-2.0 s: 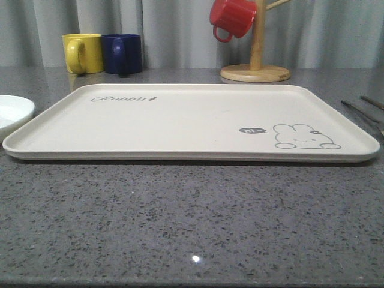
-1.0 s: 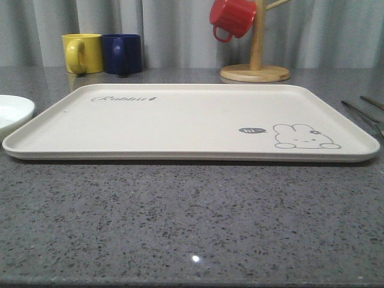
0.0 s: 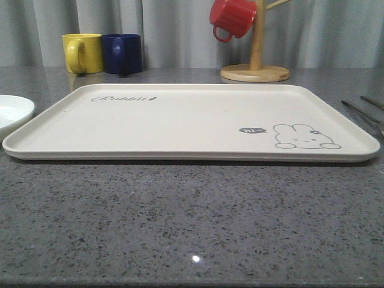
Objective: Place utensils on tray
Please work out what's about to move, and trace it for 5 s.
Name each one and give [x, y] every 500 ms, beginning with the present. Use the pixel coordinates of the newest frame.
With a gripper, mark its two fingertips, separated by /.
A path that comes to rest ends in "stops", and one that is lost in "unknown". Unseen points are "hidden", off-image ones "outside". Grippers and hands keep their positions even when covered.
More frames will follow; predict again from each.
white plate: [12, 114] [12, 114] [11, 113] [10, 112] [24, 54] [80, 36] [115, 93] [121, 111] stops
left gripper: outside outside outside outside outside [44, 49]/[35, 54] [60, 83]/[50, 89] [41, 43]/[31, 47] outside outside outside

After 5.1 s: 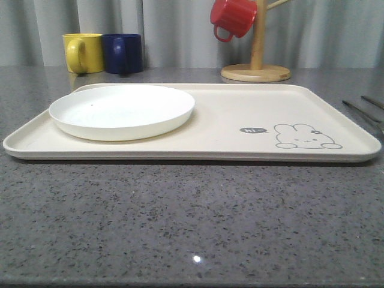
metal fork: [371, 119] [371, 119] [371, 118] [372, 118] [373, 117] [352, 82] [318, 67] [272, 94] [227, 121] stops
right gripper: outside outside outside outside [376, 129]/[383, 130] [346, 89]/[356, 89] [304, 69]/[318, 70] [256, 96]/[277, 96] [208, 122]/[236, 123] [271, 69]/[305, 67] [382, 91]/[383, 91]

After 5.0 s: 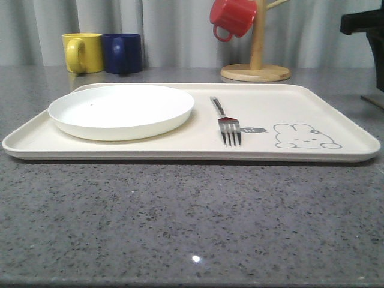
pair of metal chopsticks: [375, 103] [375, 103] [373, 105] [366, 71] [285, 94] [269, 118] [266, 123] stops
right gripper: [382, 91]/[383, 91] [383, 118]/[383, 118] [383, 127]/[383, 127] [383, 82]/[383, 82] [290, 106]/[304, 107] [271, 134]/[286, 135] outside outside outside outside outside

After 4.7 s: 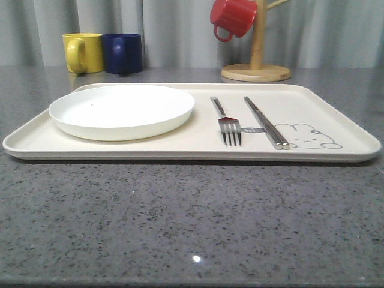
metal spoon: hidden hidden [338, 93] [324, 122] [321, 124] stops
right gripper: outside outside [324, 91]/[335, 90] [310, 112]/[327, 112] [304, 102]/[331, 104] outside outside outside outside outside outside

